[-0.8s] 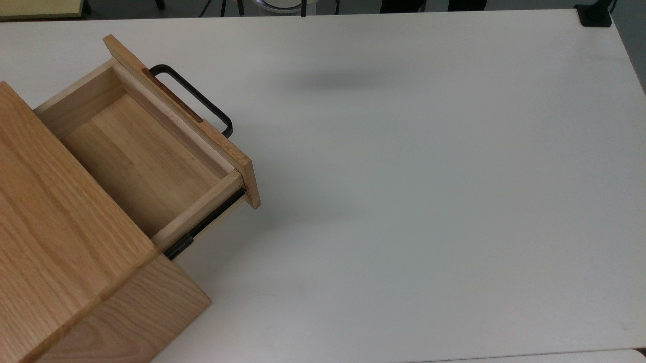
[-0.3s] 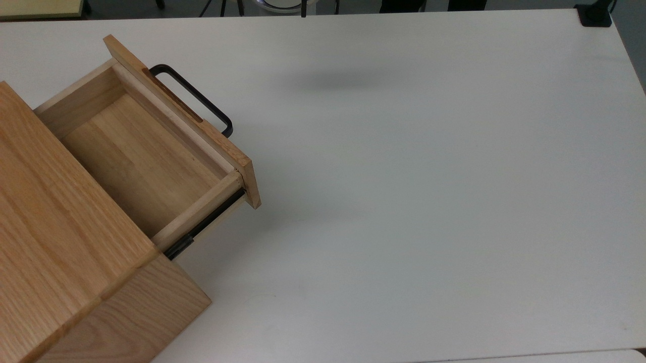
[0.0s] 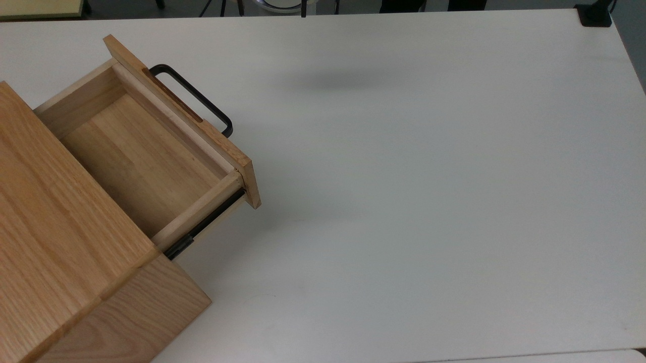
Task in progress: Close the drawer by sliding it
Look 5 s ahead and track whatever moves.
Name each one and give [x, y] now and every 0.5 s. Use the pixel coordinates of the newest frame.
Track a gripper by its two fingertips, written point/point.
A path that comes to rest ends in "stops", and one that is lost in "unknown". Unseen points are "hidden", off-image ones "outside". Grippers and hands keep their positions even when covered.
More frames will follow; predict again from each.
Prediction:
wooden drawer with black handle: [143, 147] [143, 147] [143, 147] [143, 147] [143, 147] [143, 147] [137, 152] [91, 186] [61, 209] [53, 215] [53, 215]
gripper: [246, 13]/[302, 15] [246, 13]/[302, 15] [253, 17]/[296, 19] [279, 27]/[281, 27] [278, 62]/[280, 63] [246, 96]/[247, 97] [211, 115]/[212, 116] [166, 146]/[167, 147] [123, 178]/[124, 179] [122, 179]/[123, 180] [178, 160]/[180, 161]

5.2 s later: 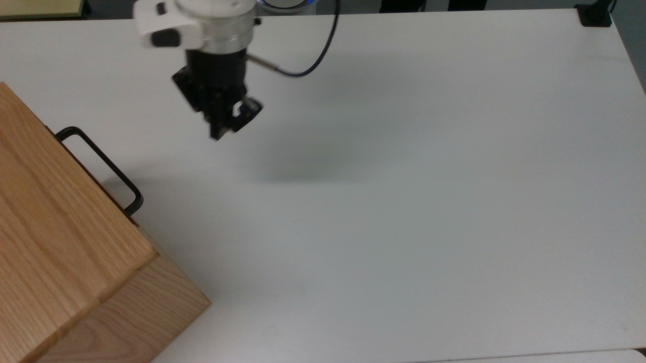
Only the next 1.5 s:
gripper: [213, 140]/[215, 141] [264, 68]/[266, 68] [262, 30]/[273, 31] [237, 24]/[289, 28]

